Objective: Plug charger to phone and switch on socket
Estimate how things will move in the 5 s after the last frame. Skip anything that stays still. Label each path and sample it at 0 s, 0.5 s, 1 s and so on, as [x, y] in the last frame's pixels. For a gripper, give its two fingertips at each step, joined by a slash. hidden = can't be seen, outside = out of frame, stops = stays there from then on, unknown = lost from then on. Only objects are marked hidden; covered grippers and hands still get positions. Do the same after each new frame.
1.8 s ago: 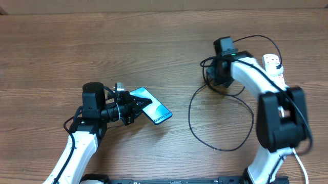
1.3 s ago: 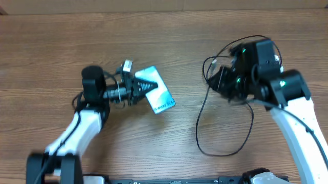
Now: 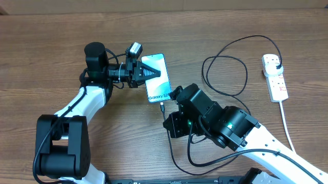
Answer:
black charging cable plug: [162, 107] [162, 107] [162, 107] [161, 106] [162, 105] [162, 105] [161, 101] [162, 100] [163, 100] stops
robot's right gripper: [167, 125]/[167, 125] [166, 125]/[166, 124] [165, 124]/[165, 124] [167, 123]/[167, 123] [169, 122]/[169, 122] [168, 122]/[168, 122] [165, 117]/[165, 117] [168, 113]/[168, 113] [167, 110]/[167, 110] [167, 109]/[167, 109] [167, 108]/[167, 108]

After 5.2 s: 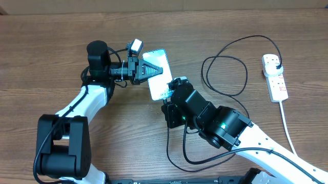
Galaxy smartphone with blue screen: [158, 75] [162, 79] [161, 78] [160, 76] [163, 76] [174, 80] [179, 84] [162, 90] [167, 98] stops
black charging cable plug: [165, 102] [166, 107] hidden hidden hidden hidden [183, 110] [162, 114] [167, 121] [166, 121] [163, 120]
robot's left gripper: [162, 71]/[162, 71] [166, 76]/[166, 76] [166, 76]/[166, 76] [164, 74]/[164, 73] [165, 71]/[165, 71] [184, 76]/[184, 76] [170, 87]/[171, 87] [165, 88]/[165, 88] [170, 97]/[172, 97] [166, 97]/[173, 95] [162, 95]/[171, 93]
robot's right gripper: [165, 107]/[168, 106] [168, 114]/[185, 110] [166, 118]/[166, 118] [163, 112]/[163, 112] [159, 111]/[166, 110] [179, 121]/[209, 114] [234, 127]/[262, 130] [226, 122]/[254, 126] stops

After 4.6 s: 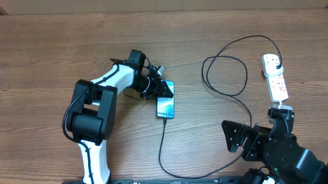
robot's left gripper: [164, 97]/[172, 95] [162, 95]/[172, 93] [162, 94]/[174, 94] [162, 95]/[175, 92] [159, 94]/[173, 92] [147, 94]/[168, 92] [128, 95]/[152, 93] [82, 116]/[115, 113] [65, 139]/[101, 135] [55, 147]/[91, 139] [44, 177]/[79, 167]
robot's right gripper: [226, 123]/[254, 128] [225, 124]/[254, 128] [225, 124]/[254, 128] [225, 124]/[254, 128] [225, 124]/[254, 128] [228, 122]/[256, 126] [253, 126]/[256, 128] [258, 99]/[258, 99] [286, 87]/[286, 87] [281, 78]/[281, 78] [284, 75]/[284, 75]

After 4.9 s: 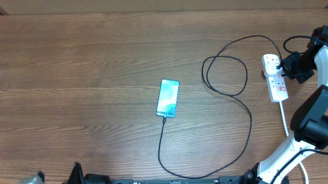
robot's left gripper: [44, 171]/[79, 161] [43, 180]/[78, 170] [44, 180]/[78, 170] [43, 180]/[78, 170] outside outside outside/[67, 173] [64, 112]/[91, 105] [81, 107]/[104, 101] [84, 111]/[107, 104] [84, 111]/[107, 104]
robot's right gripper: [283, 75]/[283, 75] [283, 78]/[283, 78] [284, 75]/[284, 75] [278, 78]/[278, 78] [296, 62]/[296, 62] outside outside outside outside outside outside

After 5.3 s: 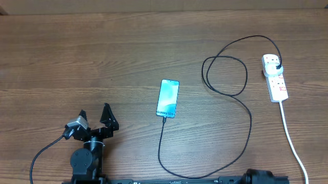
robot's right gripper: outside [284, 108]/[314, 105] [256, 96]/[278, 98] [251, 99]/[271, 106] [251, 99]/[271, 106] [249, 100]/[275, 105] [248, 101]/[275, 104] [248, 101]/[275, 104] [244, 101]/[271, 103] [237, 102]/[264, 102] [237, 102]/[264, 102]

